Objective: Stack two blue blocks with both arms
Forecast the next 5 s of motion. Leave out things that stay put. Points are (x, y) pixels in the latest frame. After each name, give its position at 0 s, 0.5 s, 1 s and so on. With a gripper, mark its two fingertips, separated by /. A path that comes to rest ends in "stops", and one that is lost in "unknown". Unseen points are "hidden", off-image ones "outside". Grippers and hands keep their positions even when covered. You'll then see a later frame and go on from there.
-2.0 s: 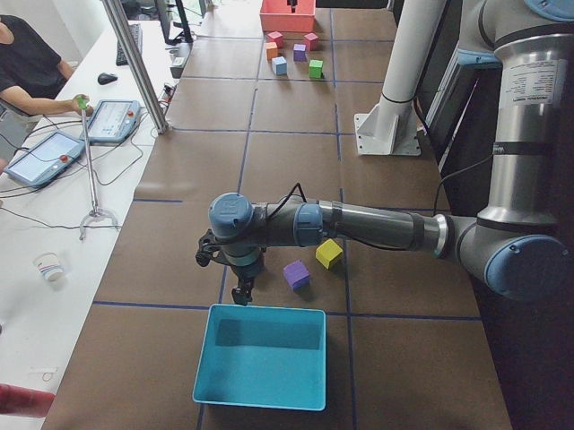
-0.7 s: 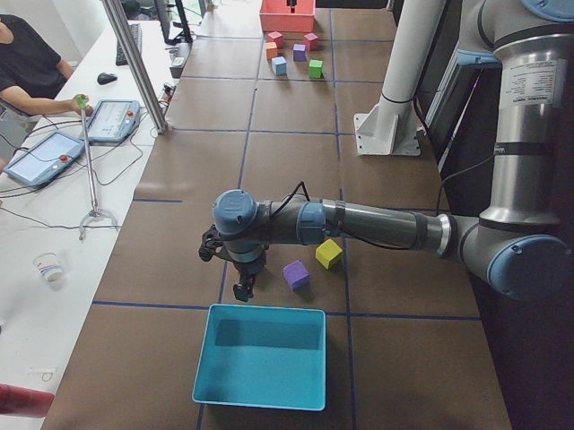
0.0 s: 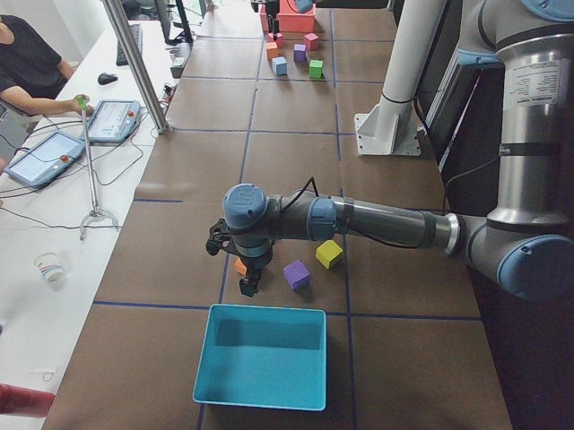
light blue block: (279, 65) (279, 65) (277, 69) (275, 75) (273, 81) (273, 96) (276, 120) (277, 125) stops
left gripper: (247, 296)/(251, 288) (246, 293)/(250, 286) (245, 289)/(250, 282) (245, 284)/(250, 276) (244, 278)/(249, 271) (244, 274)/(249, 267) (243, 271)/(248, 264) (243, 271)/(249, 263) (244, 271)/(249, 263) (242, 265)/(248, 259) (238, 251)/(244, 245)
right gripper: (274, 40)/(274, 36) (276, 57)/(276, 53) (276, 68)/(275, 64) (274, 76)/(273, 71) (272, 84)/(271, 78) (271, 101)/(271, 95) (273, 125)/(273, 119) (274, 130)/(275, 123) (275, 131)/(276, 125) (274, 122)/(276, 116) (271, 93)/(272, 88)

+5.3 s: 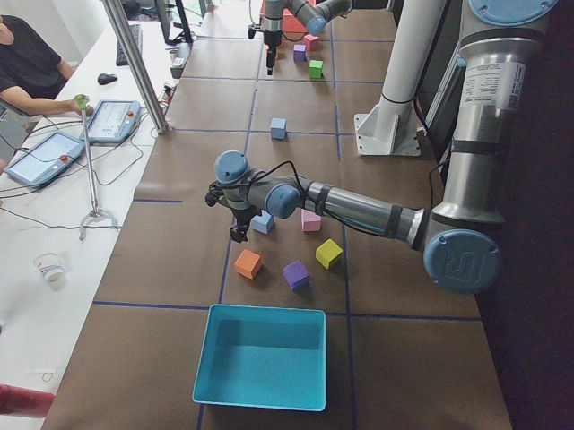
light blue block: (263, 221) (263, 221) (263, 221) (263, 221) (264, 205) (266, 166) (268, 126) (271, 120) (274, 119) stops
left gripper: (236, 242)/(242, 237) (242, 237)/(248, 232) (247, 231)/(254, 226) (251, 226)/(258, 221) (255, 210)/(261, 205) (260, 171)/(265, 166) (265, 133)/(268, 127) (269, 126)/(271, 120) (272, 124)/(274, 118) (275, 122)/(277, 116) (276, 122)/(278, 116)
right gripper: (269, 75)/(270, 71) (271, 73)/(271, 69) (272, 72)/(273, 68) (273, 71)/(274, 67) (273, 66)/(273, 62) (273, 51)/(273, 47) (273, 35)/(273, 32) stops

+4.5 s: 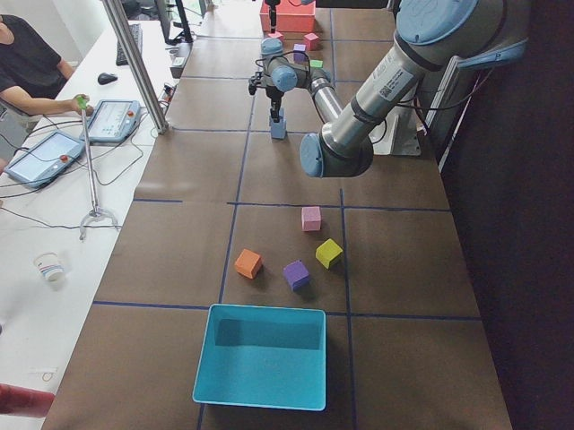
left gripper: (275, 122)/(277, 116) (276, 122)/(278, 116) (277, 122)/(279, 116) (278, 122)/(279, 116) (276, 117)/(278, 111) (270, 119)/(272, 114) (259, 136)/(262, 131) (236, 204)/(242, 198) (214, 272)/(222, 266) (208, 300)/(216, 293) (211, 304)/(219, 298)

